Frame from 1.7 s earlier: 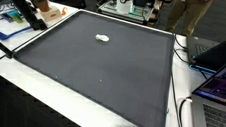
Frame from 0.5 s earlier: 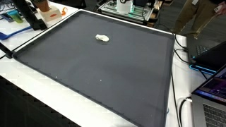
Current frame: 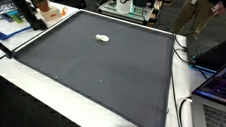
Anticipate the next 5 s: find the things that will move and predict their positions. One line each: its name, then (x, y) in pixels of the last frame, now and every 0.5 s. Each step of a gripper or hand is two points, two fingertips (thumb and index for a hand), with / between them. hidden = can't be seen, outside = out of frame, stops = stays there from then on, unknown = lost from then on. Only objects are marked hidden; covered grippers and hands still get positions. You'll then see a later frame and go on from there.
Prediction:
gripper: outside outside outside outside/(101, 2) (96, 8)/(110, 14) (94, 9)/(107, 14) (94, 14)/(106, 20) (99, 18)/(111, 23) (99, 16)/(111, 22) (98, 13)/(111, 19) (98, 19)/(111, 25)

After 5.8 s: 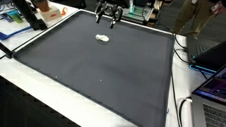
gripper: (98, 24)/(111, 29) (97, 25)/(110, 31) (95, 25)/(108, 32) (96, 26)/(109, 32) (94, 25)/(107, 30) (94, 25)/(106, 31) (94, 25)/(106, 32) (96, 22)/(109, 28) (92, 20)/(105, 25) (91, 16)/(103, 22) (90, 15)/(102, 21)

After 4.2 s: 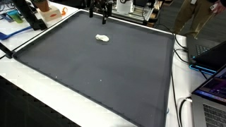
gripper: (91, 18)/(103, 25) (91, 15)/(103, 21) (86, 14)/(98, 20) (82, 14)/(95, 16) (83, 14)/(95, 17) (85, 14)/(97, 19) (83, 14)/(95, 19) (84, 22)/(97, 26) (83, 25)/(96, 30) (84, 25)/(96, 31) (87, 29)/(99, 34)

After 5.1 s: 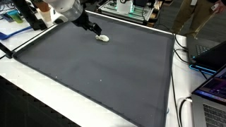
gripper: (87, 29)/(99, 34) (85, 33)/(97, 39) (85, 34)/(96, 40) (86, 35)/(97, 42) (87, 35)/(97, 42) (88, 22)/(100, 28) (93, 11)/(105, 15) (95, 8)/(107, 11) (94, 14)/(105, 18) (100, 9)/(111, 12) (100, 9)/(111, 11)

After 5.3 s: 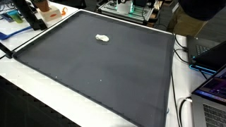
white plastic dough scraper: hidden hidden (132, 2) (119, 0) (119, 0) hidden hidden hidden (113, 2) (108, 14) (107, 20)
human hand: outside outside (133, 4)/(130, 8) (119, 4)/(116, 3) (120, 3)/(117, 2) (128, 6)/(126, 9) (198, 21)/(199, 23) (218, 9)/(220, 12) outside (222, 10)/(223, 14) (219, 12)/(221, 15)
gripper: (107, 3)/(119, 3) outside outside outside outside outside outside outside outside (107, 13)/(107, 14) (107, 18)/(107, 18)

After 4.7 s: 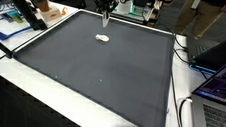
white plastic dough scraper: (106, 19) (108, 20) (111, 25) (109, 28) (106, 31) (106, 32) (105, 34) (104, 36) (103, 38) (102, 39) (105, 40)
human hand: (222, 10)/(223, 14) (218, 13)/(220, 15) (219, 13)/(221, 15) stops
gripper: (106, 18)/(107, 18) (108, 19)/(109, 20) (111, 24)/(112, 24) (110, 29)/(110, 29) (107, 30)/(108, 30) (107, 33)/(108, 33) (106, 34)/(106, 35) (105, 35)/(106, 35) (105, 36)/(106, 36) (103, 35)/(104, 35) (107, 38)/(108, 38)

